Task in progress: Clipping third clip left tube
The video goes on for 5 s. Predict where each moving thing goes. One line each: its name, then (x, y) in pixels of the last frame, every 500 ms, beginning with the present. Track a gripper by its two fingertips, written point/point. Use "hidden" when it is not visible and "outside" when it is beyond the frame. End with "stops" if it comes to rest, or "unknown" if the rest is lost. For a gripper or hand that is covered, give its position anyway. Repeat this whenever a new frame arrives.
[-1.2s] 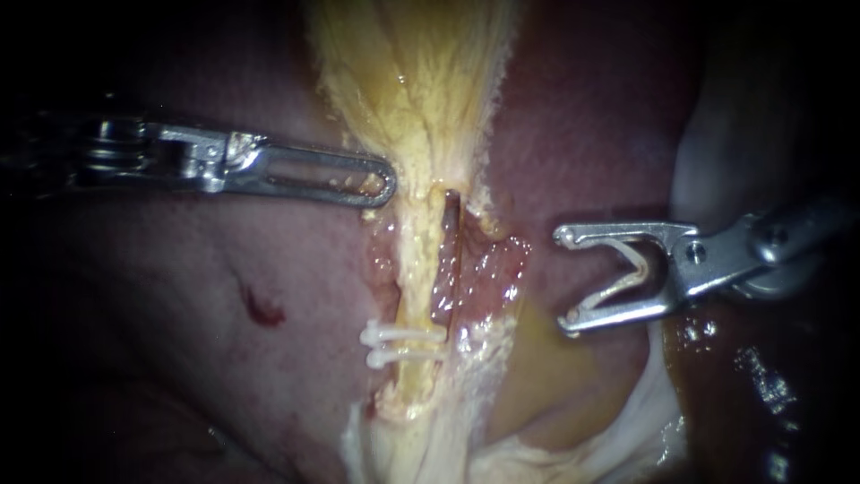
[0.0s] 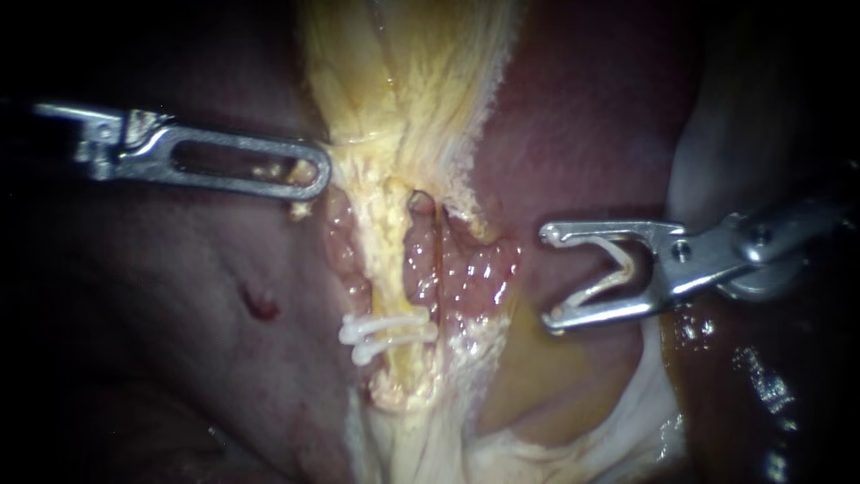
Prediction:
white surgical clip: (593, 274) (547, 279) (502, 285) (468, 289) (435, 303) (385, 325) (369, 322) (371, 305) (379, 288) (384, 296) (384, 302)
left gripper: (328, 171)/(322, 179) (332, 174)/(327, 182) (337, 178)/(332, 186) (341, 181)/(335, 189) (342, 182)/(336, 190) (343, 183)/(338, 191) (345, 182)/(339, 190) stops
right gripper: (543, 233)/(546, 325) (500, 241)/(501, 328) (457, 249)/(456, 332) (425, 256)/(424, 335) (389, 273)/(393, 351) (333, 296)/(343, 374) (314, 294)/(323, 369) (318, 278)/(327, 349) (326, 262)/(336, 330) (331, 267)/(342, 338) (331, 273)/(343, 346)

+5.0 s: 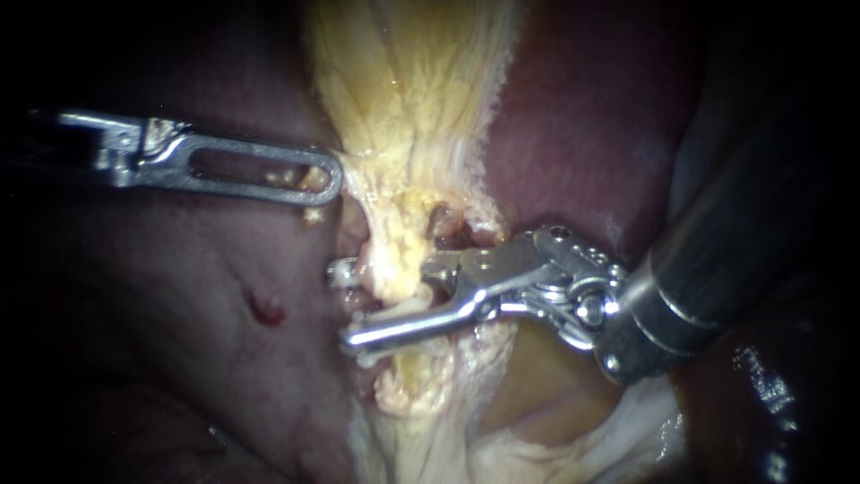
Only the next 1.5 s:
right gripper: (331, 273)/(343, 346) (324, 284)/(335, 338) (319, 291)/(324, 319) (318, 296)/(321, 311)

